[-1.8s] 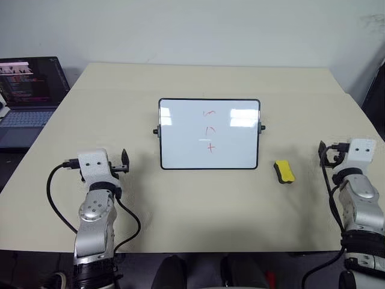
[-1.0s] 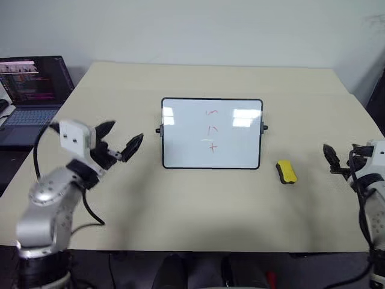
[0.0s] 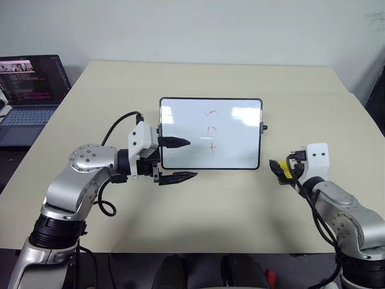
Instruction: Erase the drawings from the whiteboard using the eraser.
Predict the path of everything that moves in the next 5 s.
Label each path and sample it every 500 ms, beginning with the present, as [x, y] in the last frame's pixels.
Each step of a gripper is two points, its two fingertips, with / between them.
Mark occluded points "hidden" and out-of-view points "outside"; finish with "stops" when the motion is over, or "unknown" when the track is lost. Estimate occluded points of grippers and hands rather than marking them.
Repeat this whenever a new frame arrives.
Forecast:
yellow and black eraser: [284, 172] [284, 172] [289, 170] [264, 140] [237, 115] [214, 112] [217, 111] [221, 111] [216, 112] [211, 117] [208, 116]
left gripper: [197, 174]/[191, 143] [199, 172]/[192, 142] [200, 172]/[192, 142] [185, 170]/[173, 143] [171, 166]/[156, 142] [166, 156]/[149, 133] [168, 154]/[151, 131] [171, 156]/[154, 132] [172, 157]/[156, 133] stops
right gripper: [269, 160]/[297, 155] [274, 163]/[299, 158] [278, 163]/[292, 159] [252, 134]/[267, 131] [225, 111]/[240, 106] [203, 110]/[216, 103] [208, 109]/[220, 103] [211, 109]/[224, 103] [206, 111]/[218, 104] [201, 116]/[213, 108] [198, 115]/[211, 106]

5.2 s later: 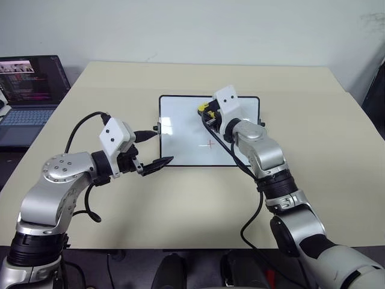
yellow and black eraser: [208, 114] [217, 116] [220, 118] [215, 116] [212, 114] [210, 117] [210, 118] [210, 119] [212, 125] [215, 118] [214, 132]
left gripper: [174, 157]/[158, 133] [176, 158]/[160, 133] [176, 158]/[161, 135] [177, 159]/[161, 135] [174, 160]/[158, 137] [169, 161]/[152, 138] [166, 161]/[149, 139] [163, 162]/[146, 140] [163, 163]/[147, 141] [164, 163]/[148, 142] [167, 164]/[151, 143]
right gripper: [198, 111]/[211, 104] [207, 114]/[220, 106] [210, 115]/[224, 107] [205, 113]/[218, 105] [202, 111]/[215, 103] [200, 115]/[212, 108] [200, 118]/[212, 109] [200, 120]/[211, 111] [203, 128]/[212, 117] [207, 121]/[216, 110] [204, 136]/[214, 124]

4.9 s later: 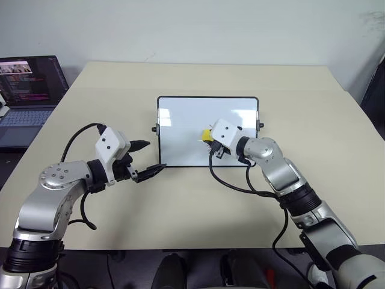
yellow and black eraser: [212, 137] [220, 113] [221, 114] [222, 120] [221, 112] [215, 125] [214, 121] [243, 163] [232, 151] [221, 135] [220, 133]
left gripper: [167, 164]/[150, 143] [167, 164]/[152, 143] [168, 165]/[153, 143] [168, 165]/[153, 143] [168, 165]/[153, 143] [168, 165]/[153, 144] [168, 166]/[152, 145] [159, 174]/[144, 153] [158, 180]/[144, 158] [160, 182]/[147, 159] [161, 182]/[148, 159]
right gripper: [203, 141]/[212, 129] [211, 115]/[220, 105] [213, 117]/[222, 106] [214, 124]/[222, 112] [214, 116]/[221, 104] [207, 129]/[211, 116] [204, 124]/[213, 113] [231, 164]/[242, 154] [221, 151]/[232, 141] [212, 136]/[219, 125] [211, 136]/[216, 124]

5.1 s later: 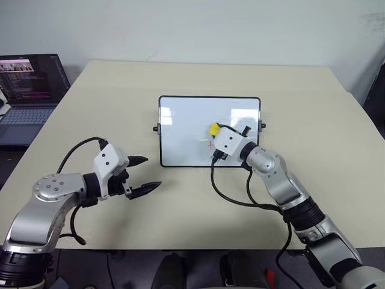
yellow and black eraser: [220, 133] [220, 139] [212, 146] [215, 137] [219, 152] [216, 153] [235, 143] [264, 154] [282, 162] [292, 167] [292, 167]
left gripper: [162, 182]/[149, 159] [163, 179]/[149, 156] [161, 190]/[150, 166] [162, 189]/[150, 166] [163, 188]/[152, 164] [163, 188]/[152, 164] [176, 184]/[165, 156] [198, 181]/[191, 153] [216, 182]/[213, 153] [221, 180]/[217, 154] [188, 170]/[173, 154]
right gripper: [211, 135]/[216, 123] [211, 142]/[215, 129] [205, 151]/[207, 138] [207, 142]/[210, 129] [212, 157]/[212, 144] [209, 158]/[209, 145] [223, 142]/[236, 134] [253, 150]/[267, 145] [272, 156]/[285, 151] [279, 160]/[297, 155] [269, 164]/[290, 158]

